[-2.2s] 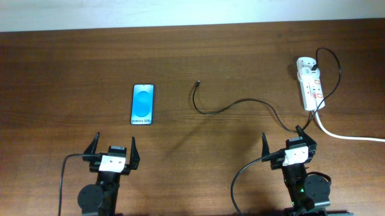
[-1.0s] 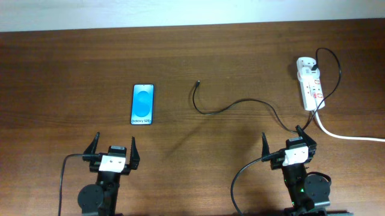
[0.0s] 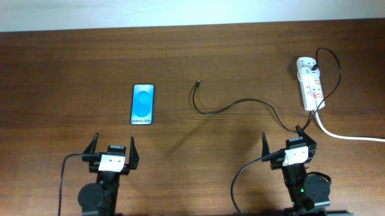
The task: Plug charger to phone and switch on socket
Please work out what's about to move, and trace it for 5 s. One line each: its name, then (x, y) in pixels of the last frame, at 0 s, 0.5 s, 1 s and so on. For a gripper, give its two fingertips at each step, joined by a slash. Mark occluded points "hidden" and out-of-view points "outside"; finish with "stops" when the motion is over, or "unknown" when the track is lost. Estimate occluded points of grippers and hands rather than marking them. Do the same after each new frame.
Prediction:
blue-screen smartphone: (143, 104) (143, 104) (143, 104) (143, 104) (143, 104) (143, 104) (143, 104) (141, 105) (141, 102) (142, 97) (143, 92)
robot's left gripper: (98, 135)/(131, 138) (99, 135)/(131, 137) (114, 70)/(143, 75) (126, 87)/(153, 82) (130, 99)/(156, 99) (130, 102)/(156, 102) (132, 103)/(157, 102) (129, 105)/(153, 105) (130, 105)/(152, 104) (131, 107)/(150, 106) (135, 91)/(154, 88)

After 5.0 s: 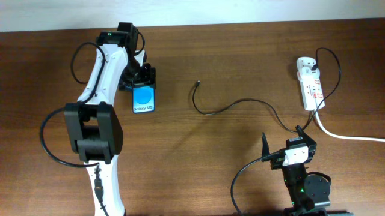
blue-screen smartphone: (143, 92) (157, 91) (174, 86) (183, 83) (176, 92) (187, 96) (194, 100) (196, 102) (200, 104) (214, 86) (231, 57)
robot's left gripper: (135, 91)/(154, 88) (147, 93)/(164, 84) (171, 98)/(180, 78) (180, 93)/(186, 70) (164, 102)/(174, 83) (181, 105)/(190, 86) (191, 110)/(203, 92) (191, 110)/(203, 92) (196, 104)/(202, 95) (196, 75)/(201, 64) (193, 60)/(193, 51)
robot's right gripper: (264, 133)/(296, 126) (264, 133)/(296, 126) (264, 133)/(297, 126) (262, 134)/(294, 127) (240, 104)/(265, 96) (203, 96)/(215, 102) (197, 99)/(205, 104) (198, 103)/(201, 104) (199, 106)/(199, 107) (222, 87)/(223, 87) (233, 51)/(233, 51)

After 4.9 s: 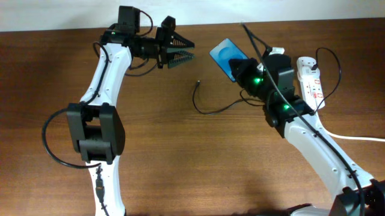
blue-screen smartphone: (231, 60) (226, 49) (215, 48) (212, 48) (213, 46) (213, 44) (190, 45) (184, 63) (182, 77) (181, 83) (179, 69)
robot's left gripper: (193, 55)/(193, 46) (179, 64)/(178, 58) (201, 55)/(203, 46) (206, 43)/(209, 34) (210, 35)/(210, 35) (211, 34)/(211, 33) (183, 30)/(183, 29) (186, 63)/(186, 62) (185, 68)/(185, 68) (184, 74)/(184, 73) (186, 69)/(186, 68)
robot's right gripper: (232, 60)/(232, 60) (229, 49)/(229, 49) (217, 47)/(217, 48) (209, 49)/(209, 49) (210, 46)/(210, 46) (209, 43)/(208, 52) (243, 58)/(250, 71) (240, 88)/(253, 99) stops

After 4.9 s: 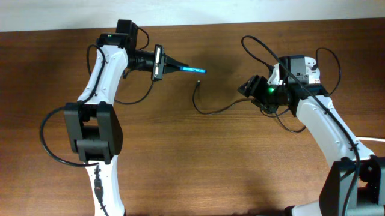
blue-screen smartphone: (189, 70) (139, 68) (134, 68) (138, 69) (142, 68) (158, 66) (168, 66) stops
black charger cable: (272, 107) (272, 107) (272, 107) (272, 107) (272, 107) (271, 109) (263, 111) (259, 112) stops
robot's left gripper: (187, 67)/(187, 66) (138, 61)/(138, 61) (132, 61)/(132, 60) (136, 61)/(136, 60) (139, 61)/(140, 61) (163, 54)/(163, 54) (171, 54)/(170, 54) stops
robot's right gripper: (240, 89)/(253, 100) (211, 76)/(224, 83) (195, 87)/(202, 90) (190, 86)/(196, 89) (194, 87)/(194, 87) (222, 101)/(223, 101) (172, 111)/(172, 111) (171, 106)/(171, 106) (174, 107)/(174, 107) stops

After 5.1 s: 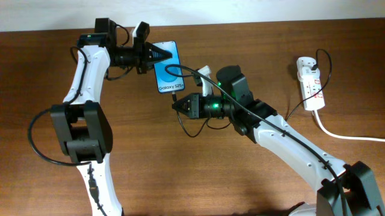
blue-screen smartphone: (168, 67) (170, 67) (171, 67) (175, 68) (178, 74) (177, 85) (175, 96) (174, 102) stops
black charger cable: (259, 112) (259, 112) (260, 112) (261, 113) (261, 114) (259, 117) (256, 120) stops
robot's left gripper: (171, 56)/(171, 55) (173, 56)/(173, 56) (174, 56)/(174, 56) (177, 57)/(177, 56) (180, 62)/(180, 62) (176, 81)/(177, 81) (175, 91)/(176, 91) (174, 96)/(180, 94) (170, 97)/(178, 93) (156, 95)/(167, 92) (126, 34)/(141, 29)
robot's right gripper: (174, 106)/(174, 106) (174, 106)/(174, 106) (174, 104)/(174, 104) (176, 104)/(177, 104) (186, 100)/(194, 102) (205, 97)/(215, 100) (204, 97)/(217, 102) (204, 98)/(217, 102) (204, 98)/(218, 102) (204, 100)/(219, 103) (231, 87)/(260, 85)

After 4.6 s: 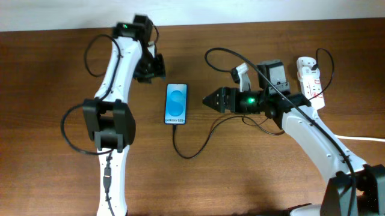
robot's left gripper: (153, 84)/(164, 81) (120, 31)/(143, 24) (121, 60)/(156, 57) (117, 66)/(152, 64) (117, 66)/(151, 64) (117, 67)/(151, 64) (117, 67)/(151, 64) (117, 67)/(151, 64) (124, 69)/(155, 67) (113, 92)/(146, 97) (105, 117)/(138, 121)
robot's right gripper: (204, 101)/(220, 104) (235, 90)/(265, 87) (263, 94)/(299, 89) (260, 82)/(296, 77) (263, 77)/(300, 71) (271, 122)/(306, 117) (262, 134)/(293, 127) stops

